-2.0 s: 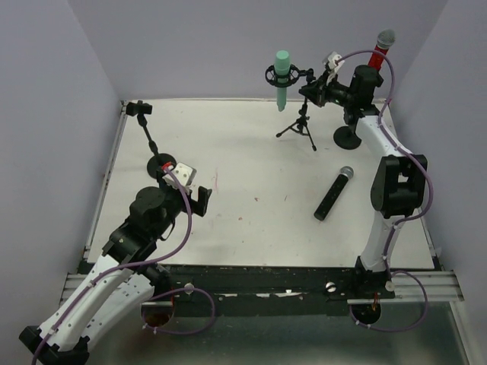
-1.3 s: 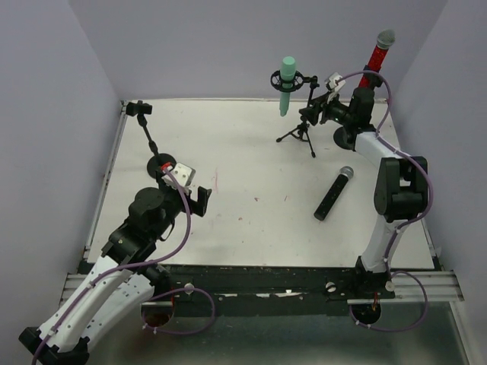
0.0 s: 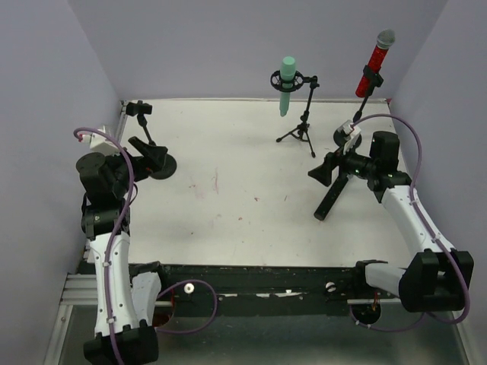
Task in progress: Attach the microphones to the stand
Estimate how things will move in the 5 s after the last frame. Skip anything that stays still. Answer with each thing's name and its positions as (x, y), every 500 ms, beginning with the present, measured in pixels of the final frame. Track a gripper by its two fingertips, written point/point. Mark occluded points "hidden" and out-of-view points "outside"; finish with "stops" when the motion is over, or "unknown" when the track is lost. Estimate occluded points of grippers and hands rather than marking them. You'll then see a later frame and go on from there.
black round-base stand with clip: (152, 144) (152, 144) (152, 144) (152, 144) (156, 144) (217, 164) (263, 180) (272, 186) stops
robot's left gripper: (146, 155)/(166, 147) (146, 166)/(165, 161) (136, 134)/(149, 134) (139, 123)/(151, 124) (149, 122)/(149, 122) (220, 132)/(220, 132) (277, 167)/(277, 167) (282, 170)/(284, 175) (256, 159)/(271, 180) (192, 161)/(217, 178) (189, 176)/(213, 191)
robot's right gripper: (309, 172)/(324, 159) (308, 174)/(321, 159) (308, 174)/(320, 159) (307, 174)/(320, 160) (307, 174)/(320, 160) (307, 176)/(320, 161) (308, 176)/(321, 161) (308, 176)/(321, 161) (314, 172)/(328, 160) (334, 162)/(352, 170) (334, 178)/(348, 185)

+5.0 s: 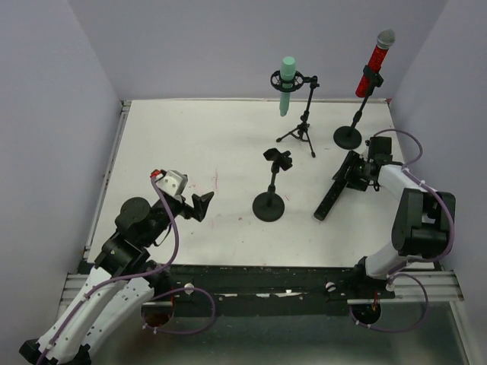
black microphone with silver head: (334, 193) (334, 193) (334, 193) (335, 186) (339, 160) (346, 120) (343, 119) (336, 126) (326, 133) (246, 130) (238, 147)
robot's left gripper: (189, 176)/(213, 191) (189, 176)/(213, 192) (196, 177)/(218, 195) (210, 182)/(228, 201) (232, 156)/(242, 177) (299, 117)/(315, 130) (326, 112)/(347, 125) (342, 120)/(352, 125) (332, 128)/(338, 133) (256, 123)/(262, 135) (245, 143)/(251, 155)
robot's right gripper: (334, 178)/(348, 185) (337, 177)/(348, 183) (334, 177)/(347, 184) (333, 174)/(342, 179) (335, 144)/(343, 145) (344, 90)/(350, 87) (339, 96)/(342, 92) (336, 101)/(339, 97) (334, 120)/(338, 103) (324, 155)/(325, 128) (293, 181)/(291, 152)

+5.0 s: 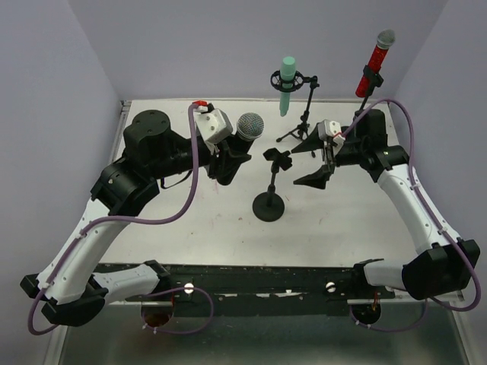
black microphone with silver head: (238, 148) (244, 144) (254, 137) (265, 131) (276, 138) (279, 141) (280, 143) stops
robot's left gripper: (245, 143)/(251, 155) (254, 139)/(259, 151) (259, 134)/(265, 146) (274, 122)/(279, 134) (283, 135)/(287, 146) (285, 141)/(289, 151) (286, 141)/(290, 151) (284, 133)/(294, 155) (254, 132)/(268, 160) (215, 174)/(232, 199) (209, 183)/(227, 207)
robot's right gripper: (293, 181)/(291, 152) (285, 181)/(283, 153) (282, 174)/(280, 156) (281, 171)/(281, 162) (281, 171)/(281, 162) (282, 171)/(281, 162) (283, 180)/(280, 156) (282, 185)/(279, 159) (283, 186)/(282, 161) (281, 196)/(281, 172) (271, 188)/(269, 169)

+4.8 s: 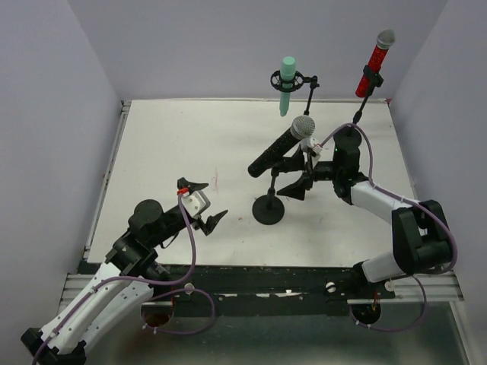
black round-base stand with clip: (271, 189) (271, 189) (283, 183) (339, 154) (357, 148) (371, 144) stops
black microphone with silver head: (282, 147) (282, 147) (290, 129) (354, 95) (378, 93) (400, 92) (408, 97) stops
robot's left gripper: (211, 185)/(228, 210) (209, 183)/(227, 207) (209, 183)/(227, 207) (206, 182)/(225, 207) (206, 182)/(224, 207) (206, 182)/(224, 207) (205, 182)/(224, 207) (195, 177)/(217, 198) (178, 173)/(204, 186) (173, 172)/(200, 183) (172, 172)/(199, 181)
robot's right gripper: (276, 192)/(276, 170) (267, 185)/(266, 174) (278, 173)/(278, 171) (336, 139)/(337, 138) (368, 128)/(370, 127) (373, 129)/(376, 128) (374, 134)/(388, 128) (384, 148)/(406, 142) (369, 176)/(387, 169) (312, 187)/(322, 169) (309, 146)/(332, 136)

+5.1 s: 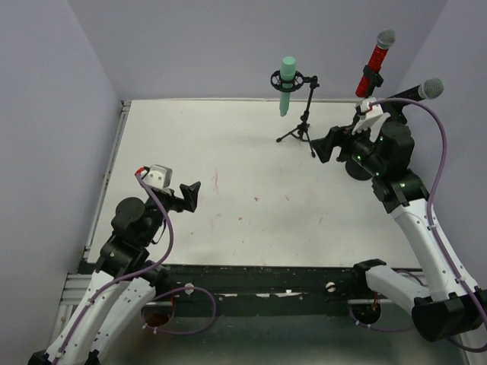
robot's right gripper: (312, 141)/(337, 133) (310, 146)/(333, 141) (308, 146)/(332, 141) (307, 150)/(330, 144) stops

